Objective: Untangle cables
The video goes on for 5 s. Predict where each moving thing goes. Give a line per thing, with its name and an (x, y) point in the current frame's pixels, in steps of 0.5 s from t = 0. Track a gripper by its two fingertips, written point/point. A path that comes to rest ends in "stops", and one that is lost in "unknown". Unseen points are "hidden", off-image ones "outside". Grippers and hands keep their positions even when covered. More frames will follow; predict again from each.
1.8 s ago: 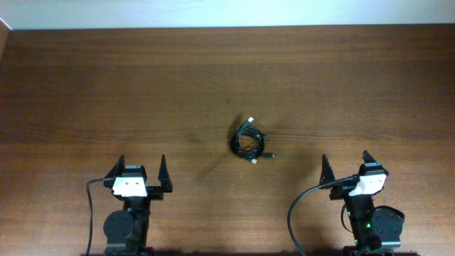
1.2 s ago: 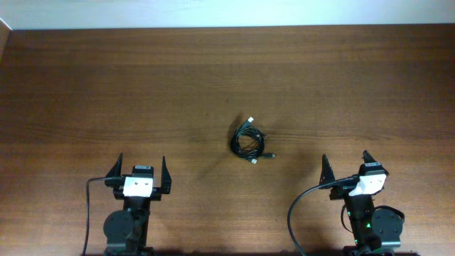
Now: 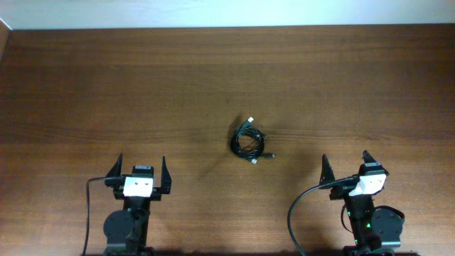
robot's left gripper: (123, 155)/(162, 158) (123, 155)/(162, 158) (123, 155)/(162, 158) (124, 155)/(163, 158) (160, 152)/(198, 179) (197, 127)/(214, 171) (188, 124)/(222, 138) (200, 134)/(231, 146) (181, 132)/(213, 133) (168, 133)/(200, 130) (168, 141)/(200, 137)
robot's right gripper: (326, 155)/(363, 152) (326, 155)/(363, 152) (326, 155)/(363, 152) (326, 155)/(363, 152) (326, 155)/(363, 152) (326, 155)/(363, 152) (326, 155)/(363, 152) (326, 155)/(363, 152) (305, 171)/(333, 148) (320, 193)/(357, 172) (285, 157)/(303, 150)

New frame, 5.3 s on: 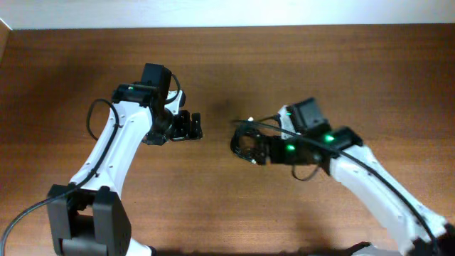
robot's right gripper: (253, 153)/(283, 154) (249, 149)/(268, 155) (247, 143)/(261, 153) (248, 144)/(258, 152) (253, 146)/(258, 150) (257, 147)/(257, 147) (253, 116)/(253, 116) (250, 135)/(266, 140) (249, 144)/(263, 149) (252, 137)/(262, 141) (258, 143)/(261, 144)

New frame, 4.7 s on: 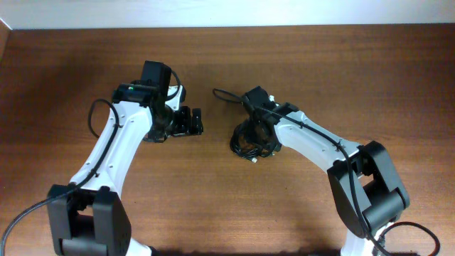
thin black cable: (247, 142) (248, 130) (248, 119) (242, 124) (233, 121) (223, 141) (225, 165) (225, 167) (226, 168) stops
black USB cable: (247, 142) (248, 130) (248, 119) (241, 123) (233, 121) (222, 143) (224, 167) (225, 169) (225, 170) stops
black USB cable: (247, 142) (248, 130) (248, 119) (242, 124) (233, 121) (223, 142) (225, 165) (226, 168) (227, 169) stops
robot's left gripper: (170, 133)/(202, 129) (170, 133)/(202, 129) (170, 133)/(202, 129) (183, 137)/(213, 134) (210, 124)/(231, 124) (193, 125)/(222, 119) (195, 126)/(224, 120) (153, 131)/(183, 114) (125, 136)/(152, 113) (120, 138)/(147, 115) (120, 138)/(146, 115)
robot's right gripper: (254, 137)/(263, 141) (260, 145)/(260, 145) (251, 108)/(252, 108) (242, 111)/(242, 111) (224, 108)/(224, 108) (265, 95)/(265, 95) (283, 113)/(297, 118) (235, 153)/(261, 153) (222, 172)/(248, 160) (212, 183)/(226, 169) (223, 178)/(223, 178)

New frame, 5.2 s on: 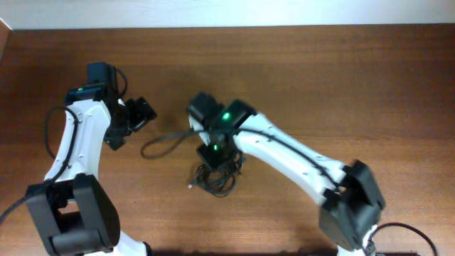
thin black cable: (218, 175) (232, 162) (313, 82) (318, 107) (323, 132) (327, 134) (333, 147) (333, 147) (333, 147) (333, 147) (333, 138)
black USB cable: (216, 177) (232, 178) (251, 148) stops
black USB cable: (218, 176) (230, 176) (259, 138) stops
robot's left gripper: (127, 140)/(153, 118) (174, 135)/(204, 125) stops
robot's right gripper: (213, 158)/(213, 158) (241, 94)/(241, 94) outside outside outside outside (414, 56)/(454, 81) (303, 109)/(336, 116) (273, 149)/(296, 143) (278, 155)/(291, 150) (284, 153)/(284, 153)

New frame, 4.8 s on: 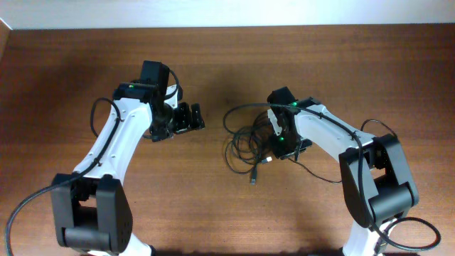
thin black cable: (333, 147) (333, 124) (334, 101) (371, 107) (304, 87) (296, 91) (292, 92) stops
robot's left gripper: (173, 134)/(203, 125) (173, 133)/(203, 124) (173, 133)/(203, 124) (181, 132)/(207, 125) (238, 109)/(251, 127) (269, 82)/(281, 99) (286, 81)/(291, 99) (291, 82)/(294, 87) (294, 85)/(297, 90) (297, 90)/(299, 94) (295, 90)/(295, 90)
robot's right gripper: (280, 155)/(287, 152) (285, 120)/(285, 120) (370, 21)/(370, 21) (379, 21)/(379, 21) (330, 25)/(330, 25) (303, 46)/(303, 46) (302, 47)/(302, 47) (303, 52)/(303, 52) (301, 52)/(301, 52) (301, 52)/(301, 52) (308, 48)/(313, 53)

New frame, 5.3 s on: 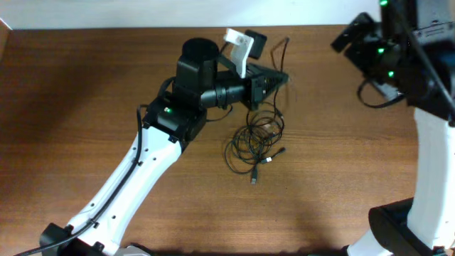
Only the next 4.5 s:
thin black cable: (278, 87) (245, 68) (167, 82) hidden (188, 18) (208, 16) (154, 57) (122, 60) (96, 63) (96, 63)
robot's left gripper: (286, 78)/(286, 78) outside outside outside outside outside (61, 24)/(94, 21) (68, 63)/(100, 57) (100, 108)/(126, 89) (108, 111)/(125, 92)
robot's right gripper: (345, 39)/(379, 72) (368, 41)/(411, 66) stops

